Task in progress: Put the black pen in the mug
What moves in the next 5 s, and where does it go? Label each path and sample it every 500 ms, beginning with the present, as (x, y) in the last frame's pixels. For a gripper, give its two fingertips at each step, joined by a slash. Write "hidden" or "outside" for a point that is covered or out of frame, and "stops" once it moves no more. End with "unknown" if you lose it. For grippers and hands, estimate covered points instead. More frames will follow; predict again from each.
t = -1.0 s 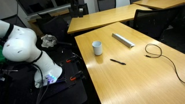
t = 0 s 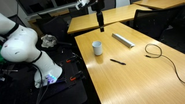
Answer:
black pen: (118, 62) (118, 62) (118, 62) (118, 62) (118, 62) (118, 62) (119, 62) (120, 62) (123, 60) (128, 53) (131, 44)
gripper: (103, 31)/(101, 26) (116, 43)/(117, 35) (117, 43)/(118, 36) (120, 54)/(122, 46) (120, 62)/(123, 54) (118, 64)/(121, 57) (115, 64)/(118, 59) (117, 62)/(117, 61) (122, 61)/(122, 61) (127, 55)/(128, 54) (131, 44)/(131, 43)

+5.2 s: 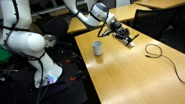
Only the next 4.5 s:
black pen: (132, 40) (131, 38) (129, 35) (119, 33) (108, 31) (101, 32) (97, 34) (96, 37) (98, 46) (98, 47)
gripper: (131, 42)/(131, 41) (131, 42)/(132, 41) (128, 36)/(129, 35) (113, 30)/(114, 30) (107, 32)/(108, 32) (100, 32)/(101, 32) (96, 35)/(97, 35) (96, 39)/(97, 39) (95, 40)/(98, 39) (96, 37)/(103, 36)

